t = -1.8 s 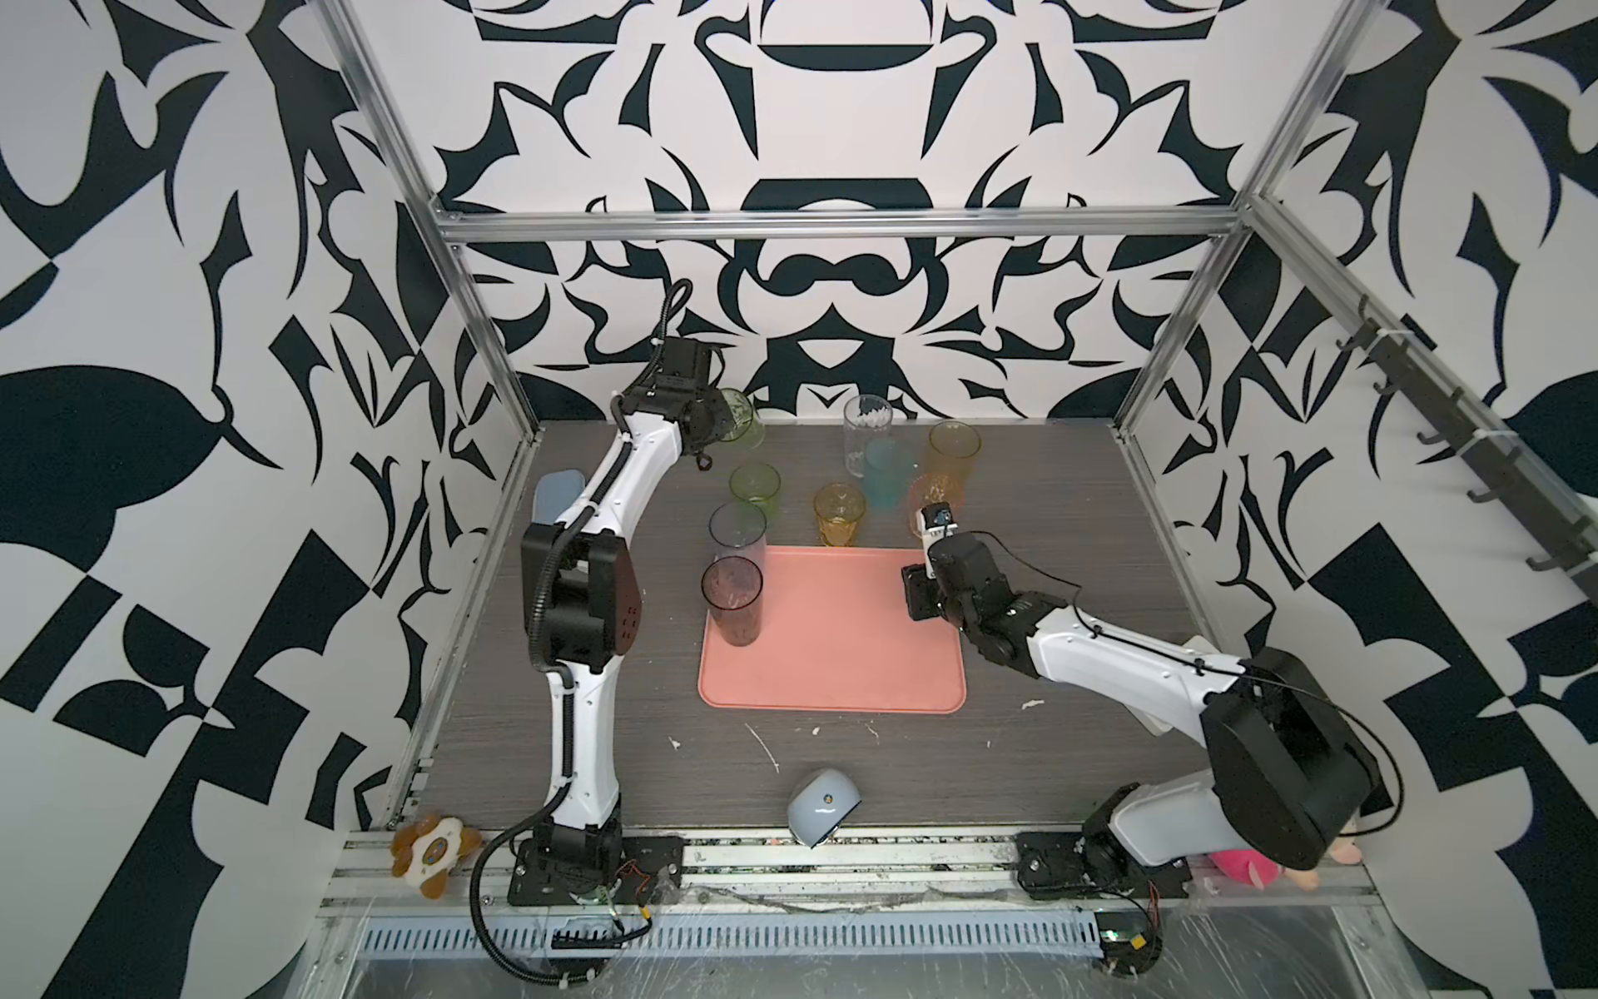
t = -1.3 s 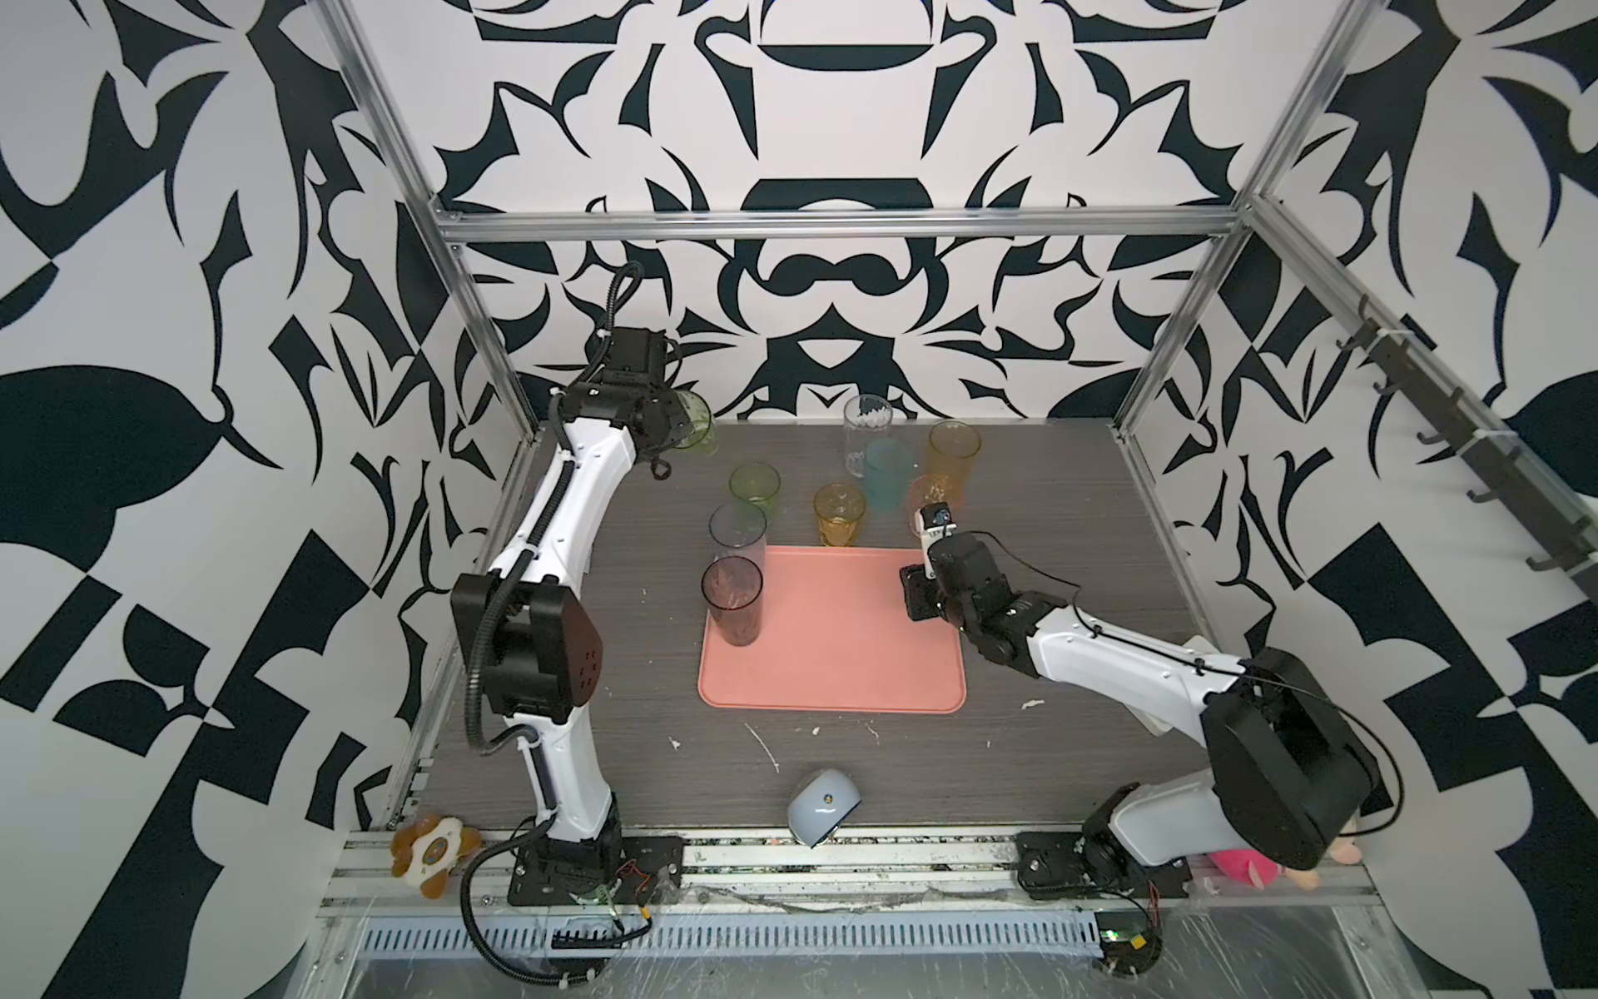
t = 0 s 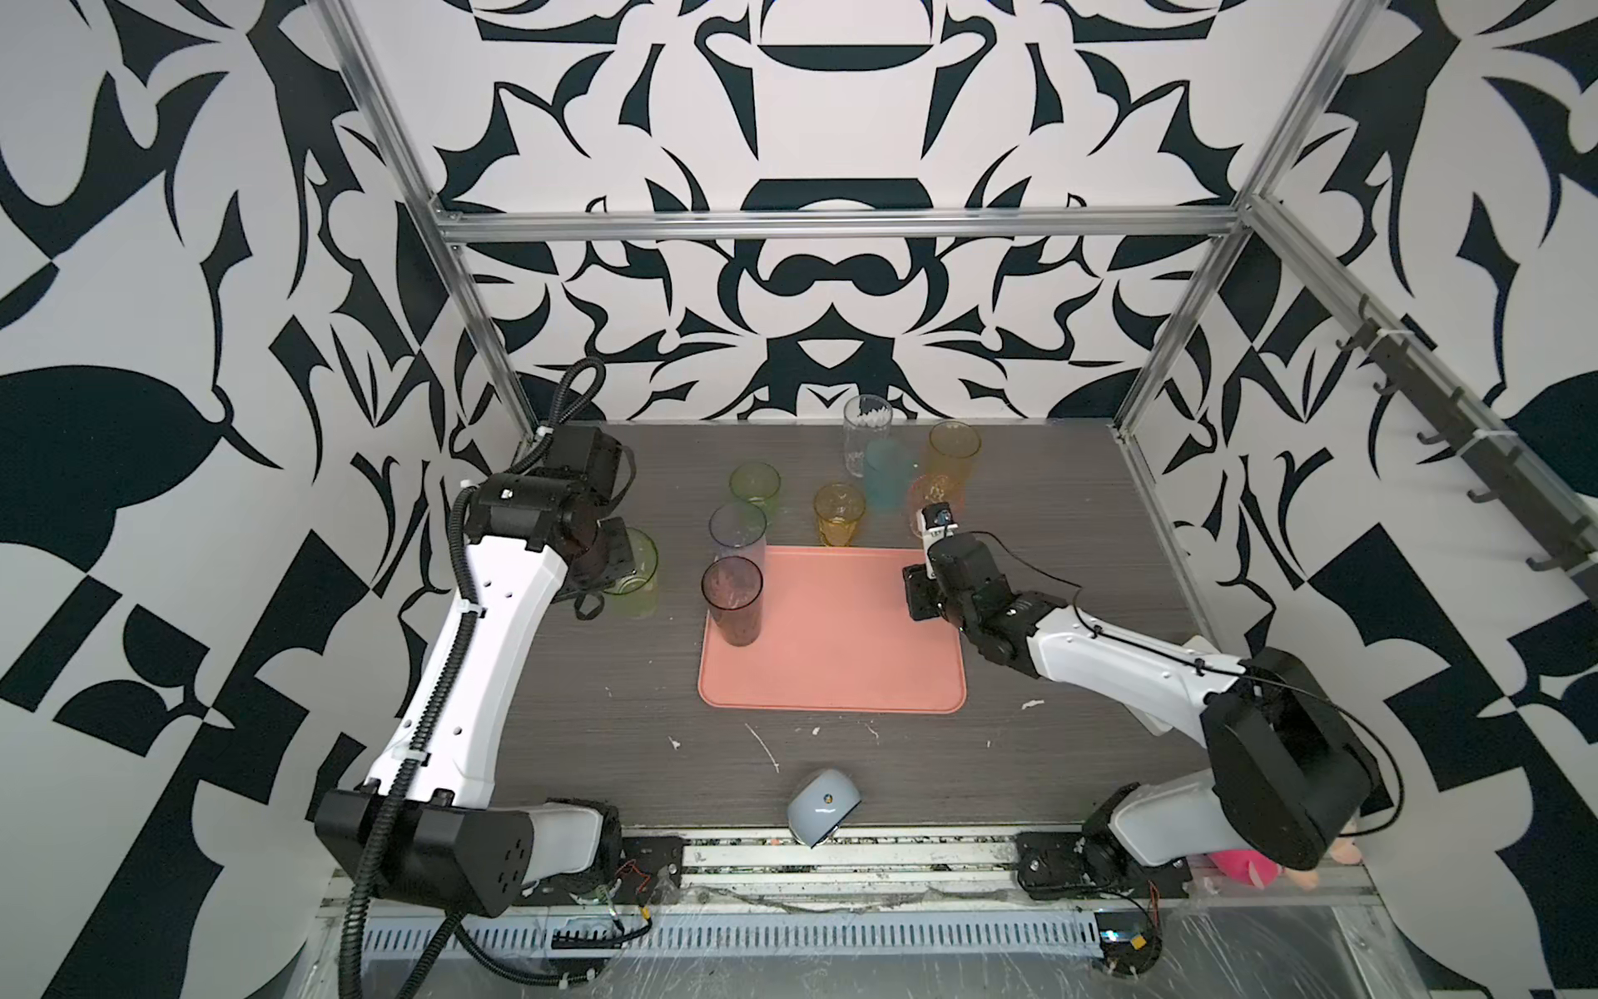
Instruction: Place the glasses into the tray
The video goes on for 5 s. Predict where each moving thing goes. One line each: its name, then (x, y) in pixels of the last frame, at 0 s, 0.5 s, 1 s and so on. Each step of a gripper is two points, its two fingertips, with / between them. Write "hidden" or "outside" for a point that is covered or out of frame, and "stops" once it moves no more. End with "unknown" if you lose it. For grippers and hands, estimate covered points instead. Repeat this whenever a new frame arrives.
tall yellow-green glass: (629, 569) (627, 619) (639, 649) (655, 671) (682, 673) (712, 663) (722, 657) stops
robot's left gripper: (589, 576)/(595, 574) (590, 627)/(596, 625) (598, 658)/(604, 656) (615, 669)/(621, 667) (645, 672)/(651, 672) (680, 656)/(686, 656) (689, 655)/(694, 654) (695, 653)/(700, 652) (698, 653)/(704, 652) (697, 647)/(716, 645) (688, 615)/(726, 613)

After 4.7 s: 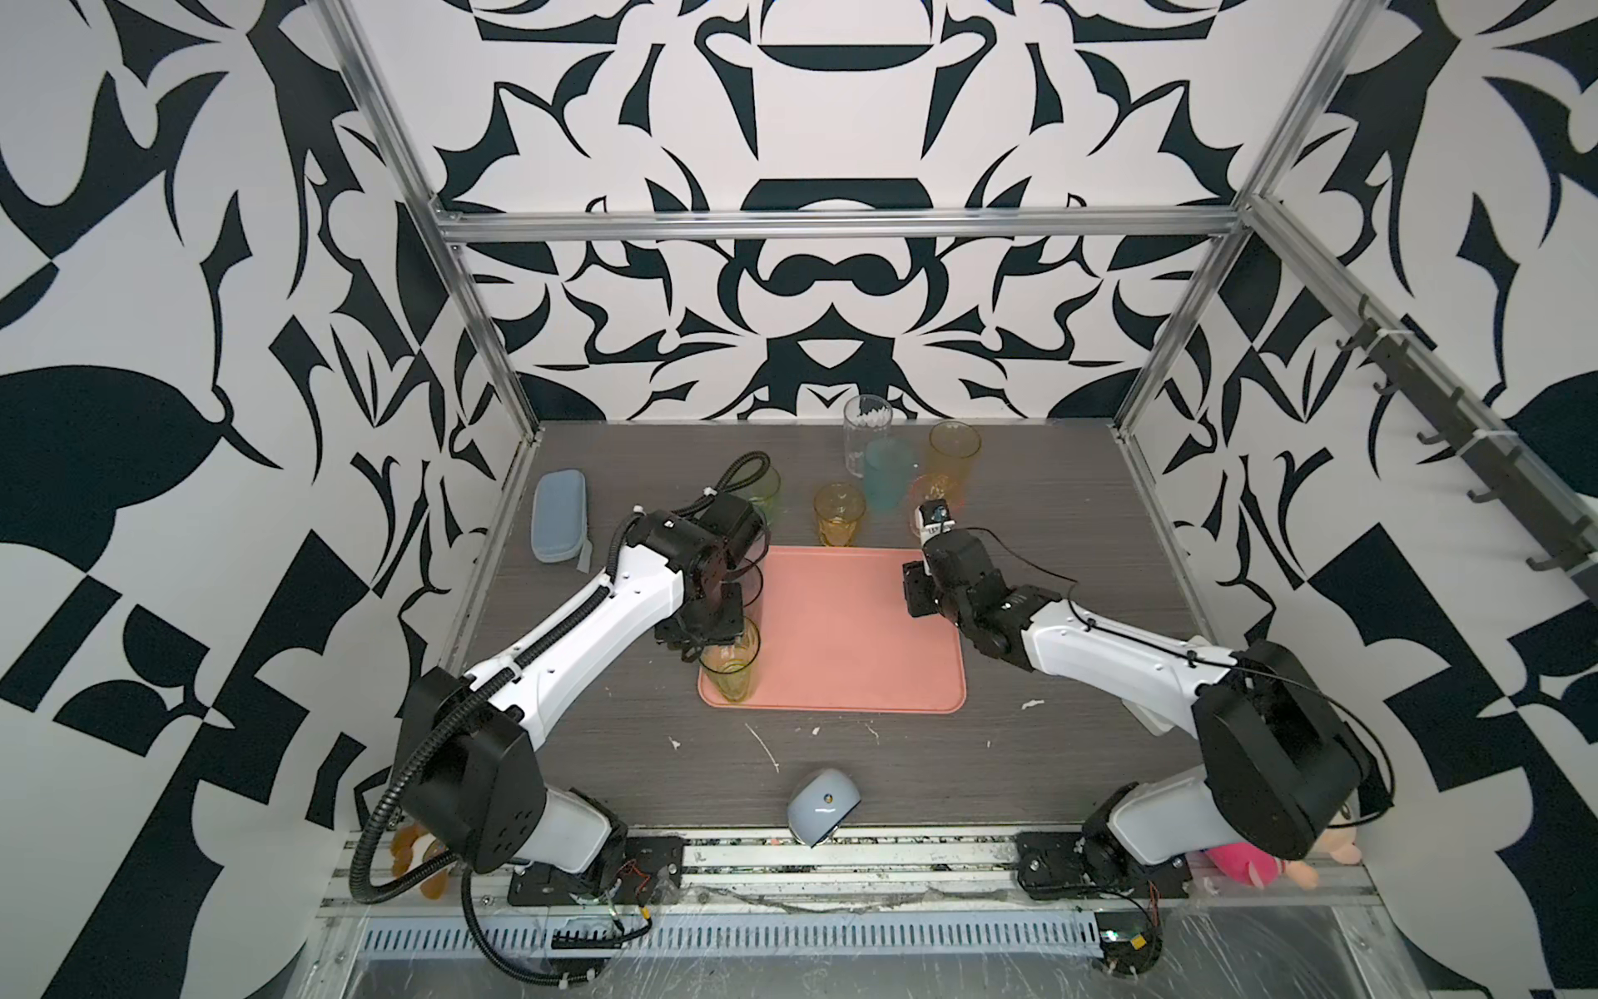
robot's left gripper: (694, 639)/(720, 637) (682, 593)/(727, 592) (638, 545)/(702, 540) (594, 546)/(671, 532) (590, 545)/(668, 530) (584, 554)/(662, 534) (581, 558)/(659, 537) (573, 563)/(652, 541) stops
robot's right gripper: (904, 570)/(933, 565) (904, 570)/(933, 565) (909, 552)/(942, 545) (921, 506)/(966, 499) (915, 441)/(961, 438) (911, 400)/(951, 403) (884, 403)/(920, 407) (874, 392)/(906, 399) (875, 400)/(903, 408) stops

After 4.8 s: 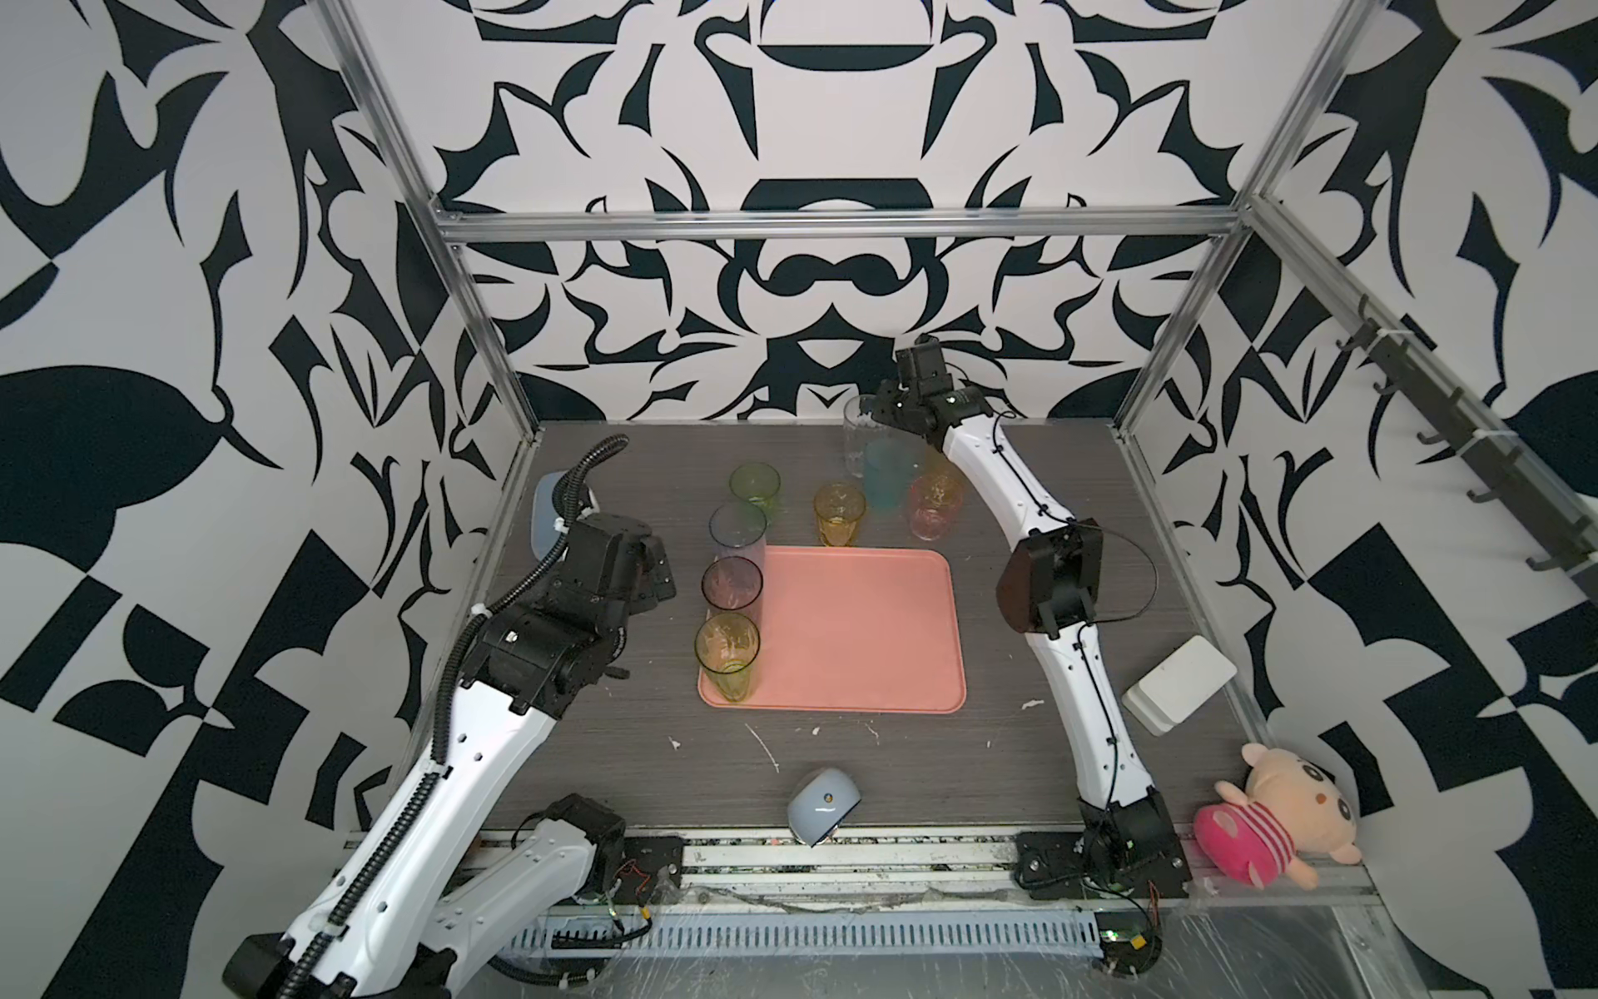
clear glass: (866, 435) (866, 435) (867, 435) (869, 435) (863, 431) (860, 423) (862, 407) (866, 393) (865, 402) (859, 456) (856, 522)
robot's left gripper: (569, 572)/(648, 551) (568, 573)/(648, 552) (568, 573)/(648, 552) (568, 573)/(648, 552) (569, 574)/(648, 552) (572, 574)/(651, 552) (575, 576)/(653, 553) (569, 581)/(648, 556) (568, 584)/(647, 560) (558, 608)/(637, 583) (557, 608)/(636, 583)
robot's right gripper: (878, 401)/(898, 407) (878, 404)/(897, 409) (878, 405)/(894, 410) (878, 415)/(891, 419) (879, 416)/(887, 419) (881, 427)/(884, 428) (882, 426)/(884, 427) (893, 388)/(895, 388) (895, 395)/(898, 395) (893, 457)/(896, 457) (888, 523)/(890, 523)

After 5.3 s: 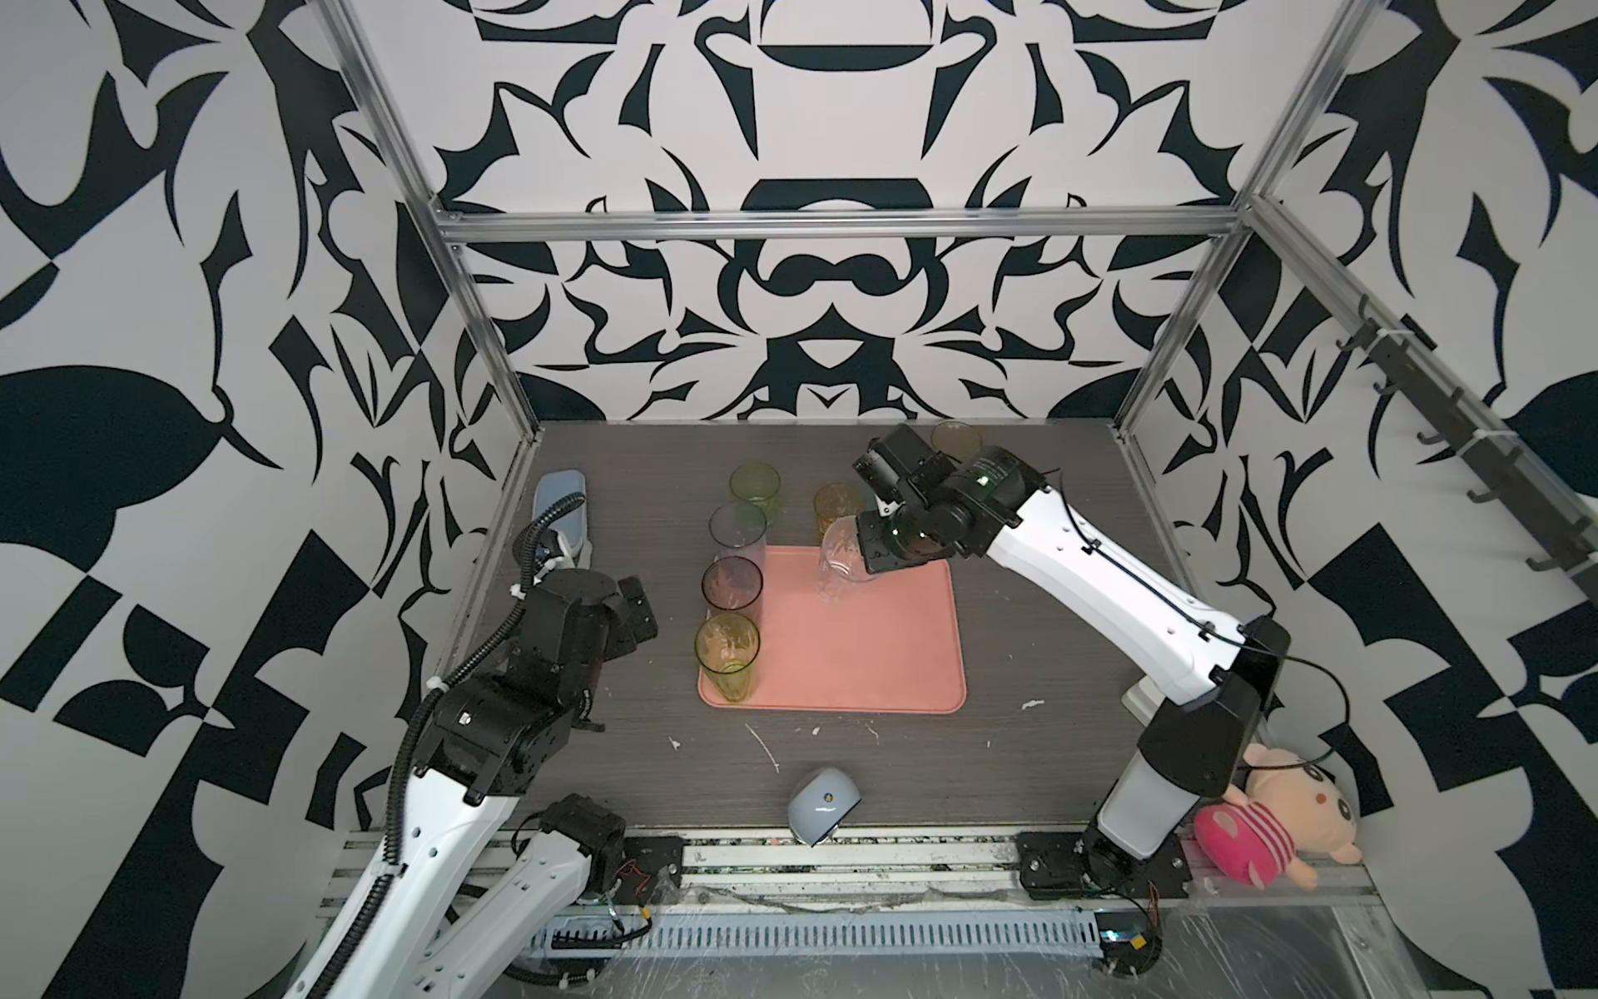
robot's right gripper: (880, 549)/(882, 549) (870, 560)/(872, 559) (863, 566)/(865, 566) (871, 557)/(873, 557) (866, 547)/(868, 547) (870, 542)/(872, 542) (861, 540)/(870, 539) (855, 517)/(874, 516) (860, 477)/(879, 475) (889, 457)/(910, 456) (902, 457)/(924, 457)

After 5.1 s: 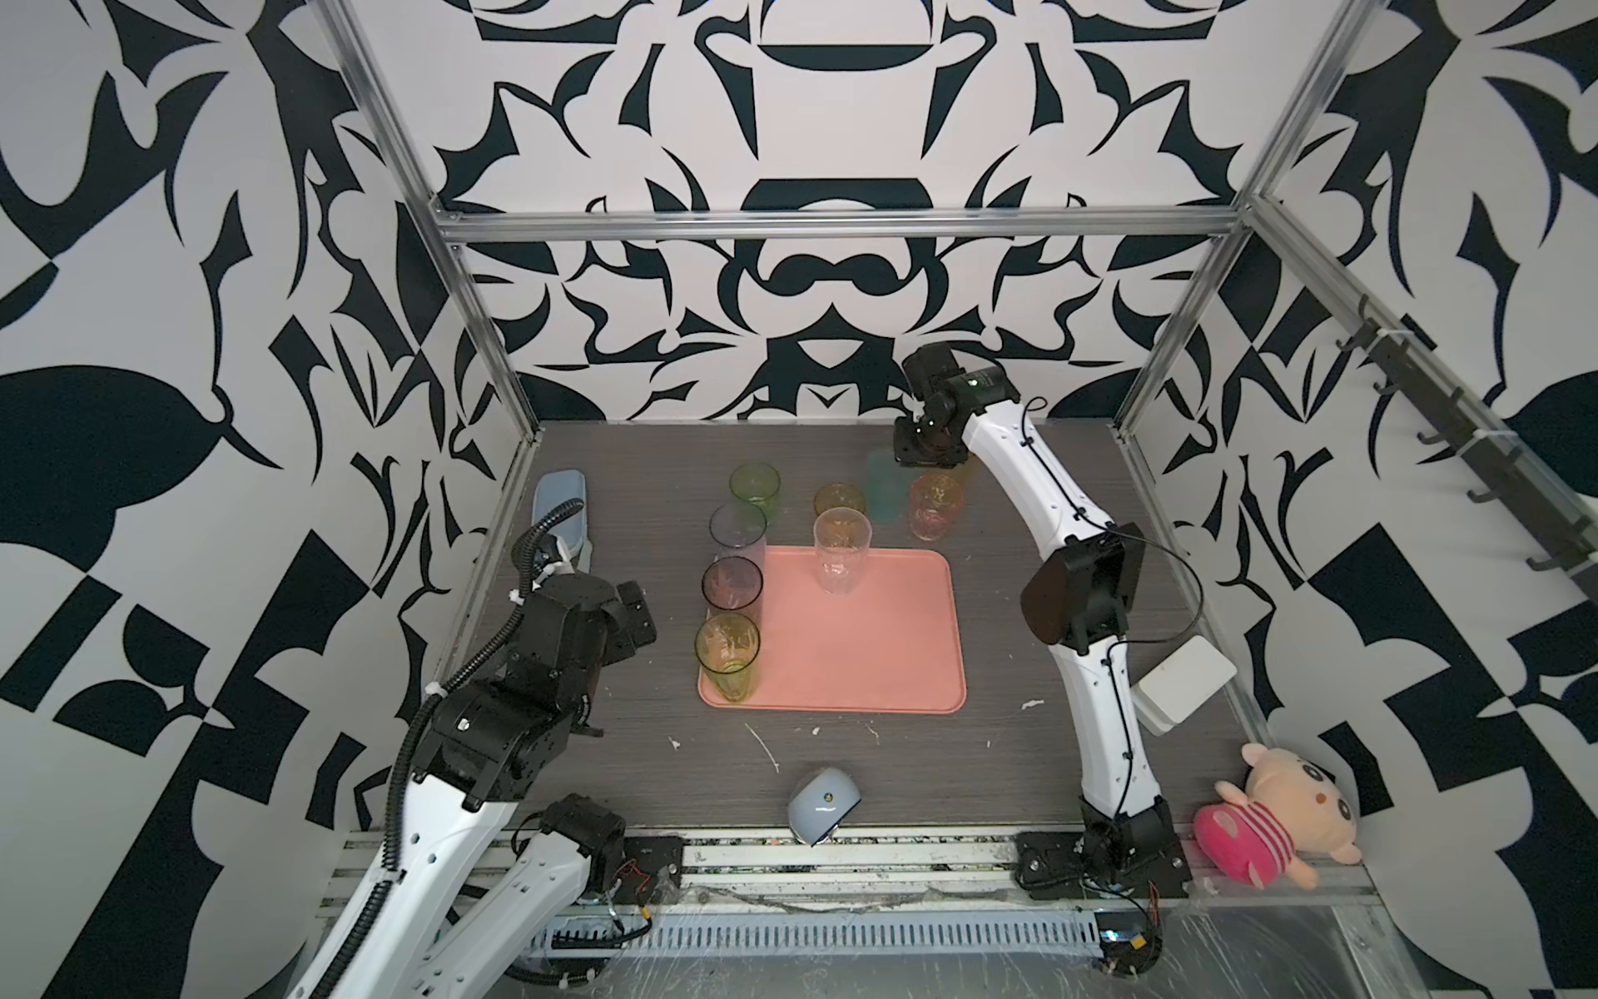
frosted teal glass: (886, 482) (886, 482) (886, 482) (883, 485) (884, 482) (889, 472) (894, 462) (911, 477) (941, 524) (943, 571) (935, 609)
robot's left gripper: (555, 613)/(634, 588) (555, 613)/(634, 588) (555, 613)/(634, 588) (555, 613)/(634, 588) (555, 613)/(634, 588) (555, 613)/(634, 588) (556, 613)/(635, 588) (571, 611)/(647, 587) (578, 603)/(653, 578) stops
robot's right gripper: (902, 458)/(924, 459) (897, 467)/(919, 468) (897, 473)/(916, 474) (901, 475)/(909, 476) (904, 476)/(904, 476) (909, 478)/(909, 478) (924, 452)/(925, 452) (945, 468)/(945, 468) (979, 515)/(979, 515) (985, 562)/(985, 562) (974, 600)/(975, 600)

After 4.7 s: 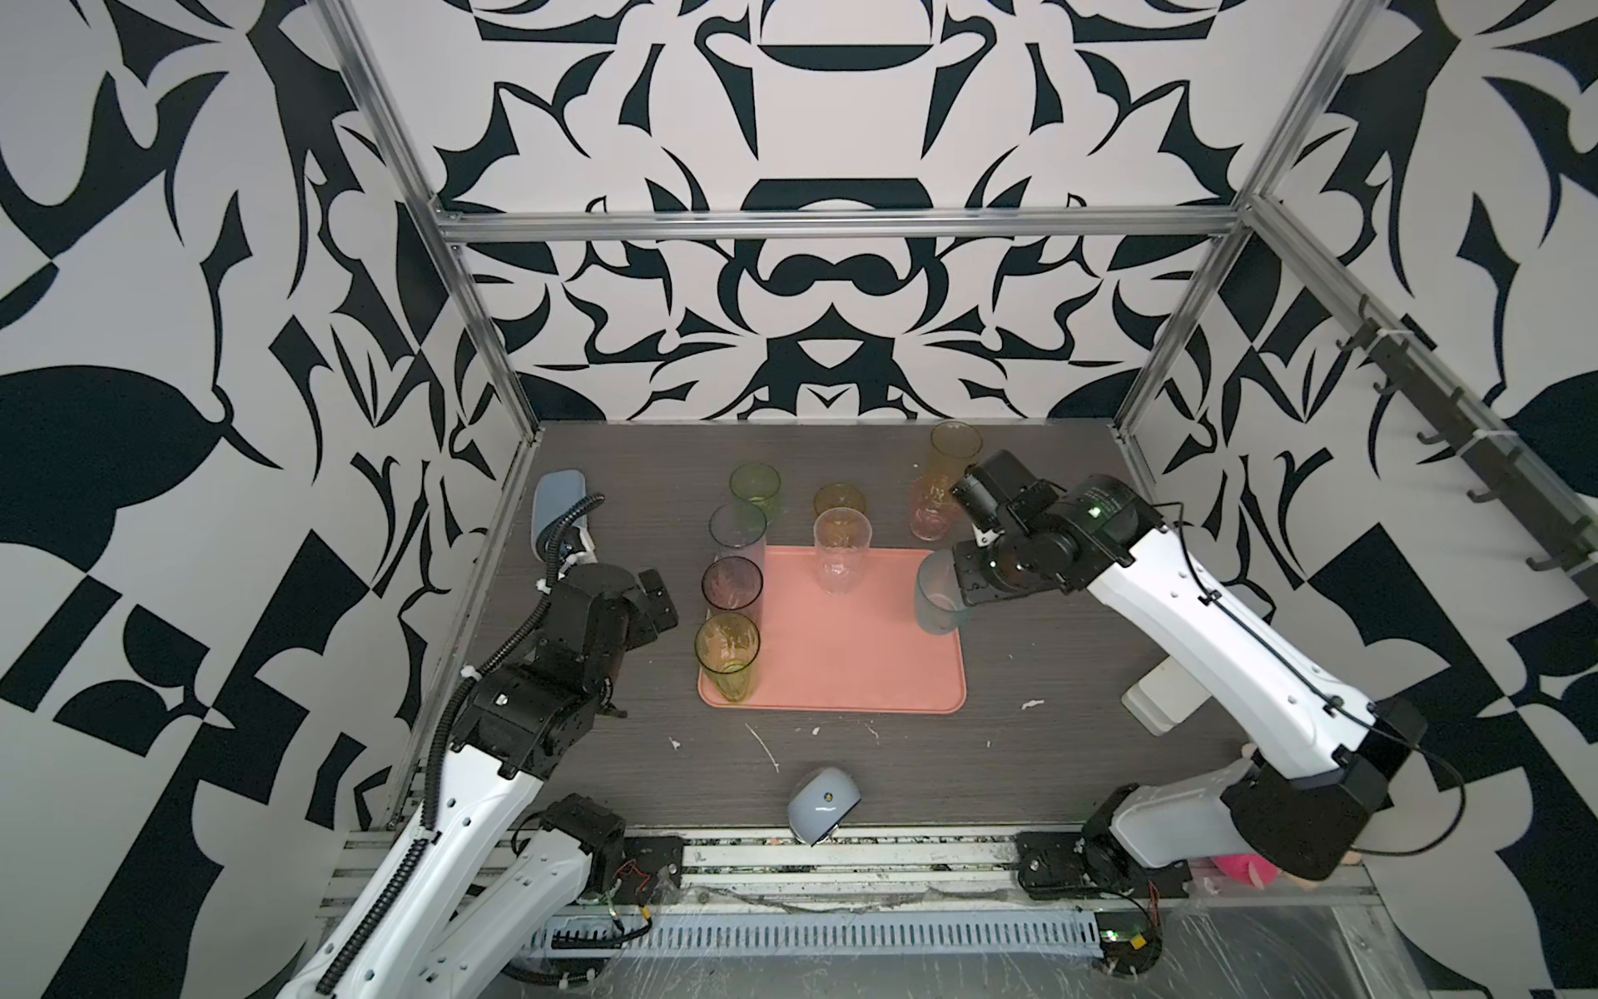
frosted teal glass: (944, 589) (929, 622) (881, 627) (855, 622) (838, 618) stops
robot's right gripper: (981, 579)/(982, 579) (964, 610)/(964, 610) (915, 616)/(915, 616) (885, 614)/(885, 613) (865, 605)/(865, 605) (866, 600)/(867, 599) (866, 597)/(867, 597) (857, 590)/(869, 587) (866, 564)/(879, 562) (918, 503)/(937, 502) (978, 445)/(1006, 450)

